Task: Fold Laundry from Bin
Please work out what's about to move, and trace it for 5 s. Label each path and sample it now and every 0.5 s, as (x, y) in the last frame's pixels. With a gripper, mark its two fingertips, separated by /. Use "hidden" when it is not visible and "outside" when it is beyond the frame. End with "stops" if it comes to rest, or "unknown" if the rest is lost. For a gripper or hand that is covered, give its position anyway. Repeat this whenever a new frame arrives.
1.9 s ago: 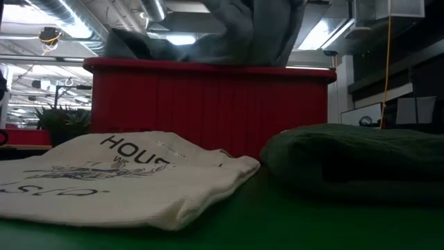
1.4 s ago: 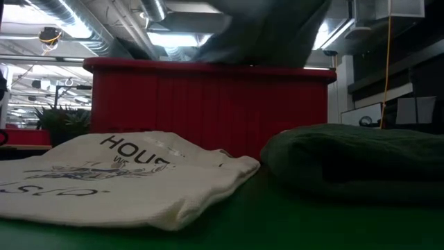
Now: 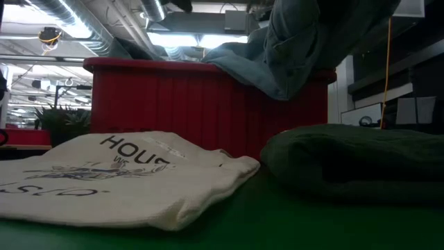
light blue jeans: (302, 38) (303, 39) (304, 40) (291, 37) (270, 31) (253, 23) (250, 16) (256, 15) (262, 23) (274, 49) (271, 61)
robot's left gripper: (192, 13)/(192, 11) (208, 46)/(206, 45) (212, 68)/(211, 70) (218, 47)/(218, 47) outside outside outside outside outside outside outside
robot's right gripper: outside outside outside outside outside outside outside outside outside (384, 18)/(382, 18) (373, 49)/(371, 48)

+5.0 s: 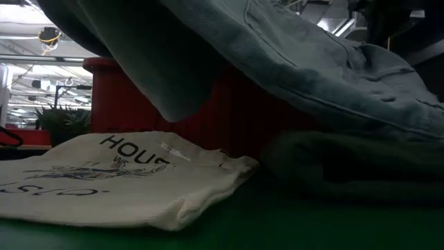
light blue jeans: (271, 61) (267, 66) (253, 76) (253, 76) (253, 76) (253, 76) (253, 77) (254, 79) (256, 76) (264, 62) (275, 58)
robot's right gripper: (373, 49)/(371, 48) (373, 54)/(369, 52) (377, 56)/(366, 52) (392, 28)/(378, 40) outside/(383, 12) outside outside outside outside outside outside

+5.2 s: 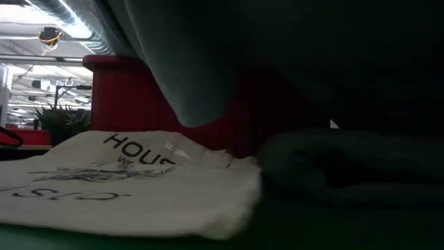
light blue jeans: (277, 59) (277, 68) (272, 100) (262, 119) stops
cream printed shirt: (128, 183) (136, 187) (141, 190) stops
robot's left gripper: outside outside outside outside outside outside (124, 15)/(127, 10) (122, 24)/(126, 21) (112, 54)/(121, 52) (121, 67)/(131, 64) (140, 63)/(147, 59)

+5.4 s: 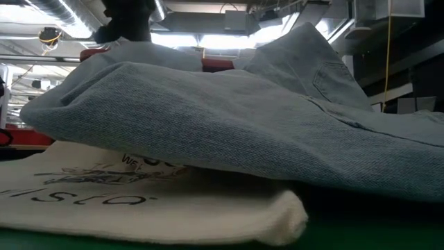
light blue jeans: (262, 120) (262, 120) (262, 120) (262, 120) (259, 117) (247, 116) (229, 115) (219, 115) stops
robot's left gripper: (154, 53)/(154, 53) (152, 26)/(152, 26) (106, 34)/(110, 24) (118, 60)/(126, 51) (152, 37)/(153, 33) outside outside outside outside outside outside

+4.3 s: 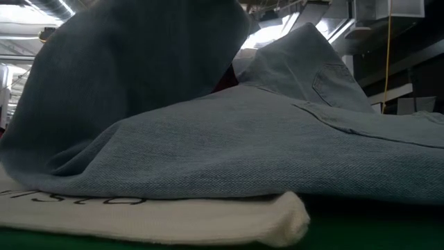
robot's left gripper: outside outside (104, 33)/(92, 17) (91, 58)/(82, 50) (126, 7)/outside (140, 18)/(140, 15) (146, 33)/(144, 33) (150, 45)/(147, 44) (150, 50)/(150, 50) (155, 29)/(155, 29) outside

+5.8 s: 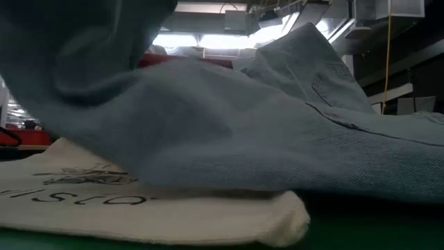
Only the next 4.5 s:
light blue jeans: (212, 112) (219, 128) (229, 139) (222, 126) (222, 128) (229, 141) (232, 144) (232, 144) (228, 136) (225, 132)
robot's left gripper: outside outside outside outside outside outside outside outside outside (144, 53)/(143, 44)
robot's right gripper: outside outside (252, 21)/(231, 20) (250, 25)/(229, 22) (245, 20)/(224, 18) (148, 31)/(139, 26) (152, 69)/(144, 61) (159, 11)/(153, 8) outside outside

